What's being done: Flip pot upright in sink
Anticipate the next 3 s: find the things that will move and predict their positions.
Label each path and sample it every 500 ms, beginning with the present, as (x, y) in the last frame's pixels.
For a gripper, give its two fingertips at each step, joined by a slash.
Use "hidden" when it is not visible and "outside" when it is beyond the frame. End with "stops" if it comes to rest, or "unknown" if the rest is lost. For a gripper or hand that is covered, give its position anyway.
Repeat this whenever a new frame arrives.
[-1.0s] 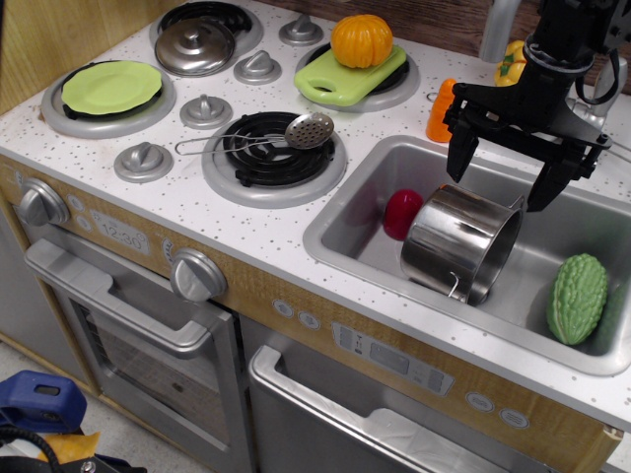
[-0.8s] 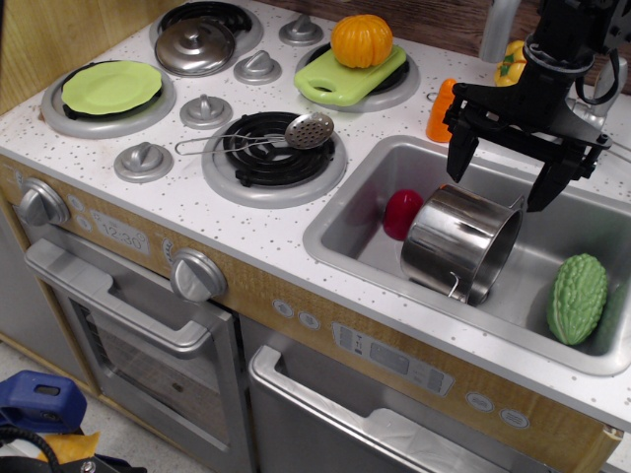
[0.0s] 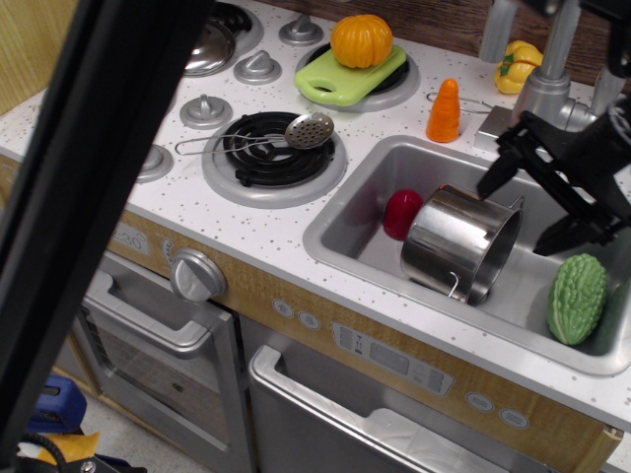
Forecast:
steel pot: (461, 244) (461, 244) (461, 244) (455, 245) (483, 251) (505, 251) (471, 255)
black robot gripper: (480, 195)/(536, 251) (466, 191)/(513, 249) (452, 199)/(487, 257) (432, 206)/(460, 249) (436, 215)/(461, 235) (443, 228)/(467, 241) (402, 233)/(449, 250)

